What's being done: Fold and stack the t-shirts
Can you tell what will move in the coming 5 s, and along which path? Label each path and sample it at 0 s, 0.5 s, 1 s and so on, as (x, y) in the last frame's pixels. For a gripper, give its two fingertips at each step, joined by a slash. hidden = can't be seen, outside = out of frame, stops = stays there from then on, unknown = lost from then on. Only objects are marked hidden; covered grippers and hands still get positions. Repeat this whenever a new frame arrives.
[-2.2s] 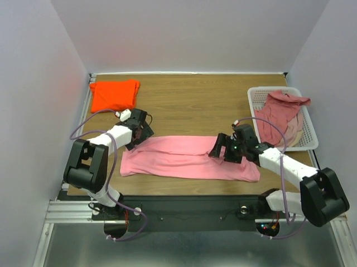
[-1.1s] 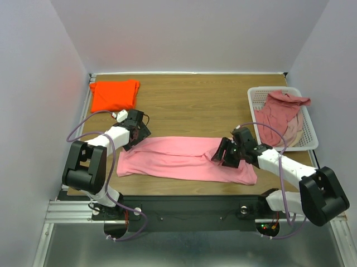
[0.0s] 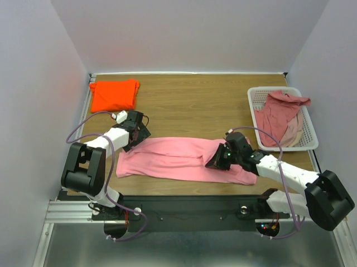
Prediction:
pink t-shirt: (186, 160) (186, 160) (185, 160) (185, 157) (187, 139) (192, 126) (192, 126) (192, 126) (192, 126) (193, 127) (194, 129)
robot's left gripper: (130, 147)/(145, 137) (130, 147)/(145, 137) (129, 149)/(143, 138) (127, 151)/(142, 140) (150, 157)/(163, 145) (178, 173)/(192, 161) (164, 174)/(180, 162) (161, 175)/(178, 167) (177, 170)/(177, 170) (178, 172)/(178, 172) (177, 178)/(177, 178)
robot's right gripper: (206, 167)/(206, 167) (199, 169)/(208, 175) (200, 155)/(214, 161) (216, 148)/(232, 155) (197, 99)/(211, 101) (182, 84)/(193, 84) (184, 83)/(196, 84) (202, 136)/(217, 140) (206, 171)/(216, 173) (211, 182)/(211, 182) (212, 180)/(212, 180)

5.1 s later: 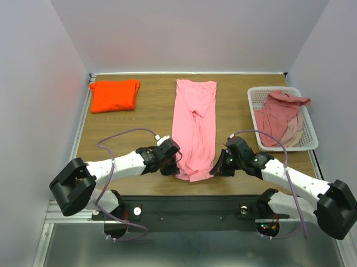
pink t-shirt: (195, 130) (194, 120) (194, 115) stops
robot's left gripper: (179, 172)/(179, 172) (178, 139)/(178, 139) (178, 122)/(178, 122) (178, 119)/(178, 119) (170, 122)/(186, 118) (155, 139)/(172, 133) (148, 151)/(165, 144) (145, 151)/(162, 144) (153, 151)/(169, 144) (168, 144)/(177, 141) (175, 143)/(175, 143)
robot's right gripper: (210, 174)/(210, 174) (208, 142)/(208, 142) (213, 128)/(213, 128) (211, 124)/(211, 124) (203, 122)/(216, 127) (196, 131)/(197, 131) (196, 125)/(196, 125) (198, 111)/(198, 111) (203, 119)/(218, 121) (210, 145)/(222, 148) (211, 147)/(217, 149)

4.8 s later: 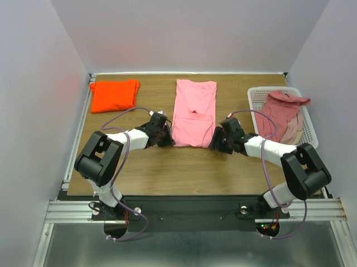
pink t-shirt: (194, 114) (194, 114) (194, 119) (196, 135) (196, 125) (197, 120) (197, 115) (194, 112) (193, 112) stops
robot's left gripper: (175, 143)/(175, 143) (174, 143)/(174, 143) (174, 146)/(174, 146) (175, 165)/(175, 165) (175, 137)/(175, 137) (175, 107)/(175, 107) (177, 96)/(177, 96) (175, 94)/(176, 94) (166, 99)/(181, 96) (169, 107)/(181, 106) (180, 106)/(180, 106)
robot's right gripper: (209, 146)/(219, 149) (214, 148)/(215, 148) (214, 152)/(214, 152) (219, 166)/(219, 166) (223, 140)/(223, 140) (226, 112)/(226, 112) (225, 102)/(225, 102) (219, 98)/(220, 98) (213, 99)/(227, 105) (218, 116)/(232, 121) (225, 124)/(239, 129)

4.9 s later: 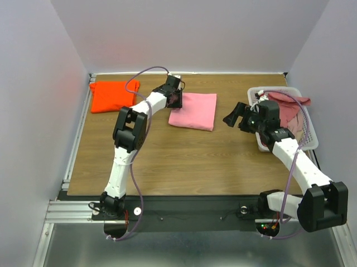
pink t-shirt: (193, 112) (184, 109) (153, 101) (138, 89) (131, 84) (128, 82) (120, 81) (113, 88) (109, 92) stops
robot's left gripper: (177, 107)/(181, 107) (167, 105)/(167, 105) (138, 94)/(138, 95) (131, 75)/(132, 75) (126, 67)/(126, 68) (125, 65)/(125, 66) (114, 65)/(114, 65) (102, 75)/(103, 76) (85, 75)/(103, 77) (135, 70)/(156, 68) (144, 141)/(162, 136)
robot's right gripper: (223, 120)/(238, 124) (229, 130)/(244, 135) (232, 135)/(248, 141) (230, 136)/(246, 142) (230, 135)/(245, 141) (229, 135)/(245, 142) (229, 135)/(245, 142) (231, 135)/(246, 141) (231, 134)/(246, 141) (232, 133)/(247, 140) (237, 137)/(253, 144)

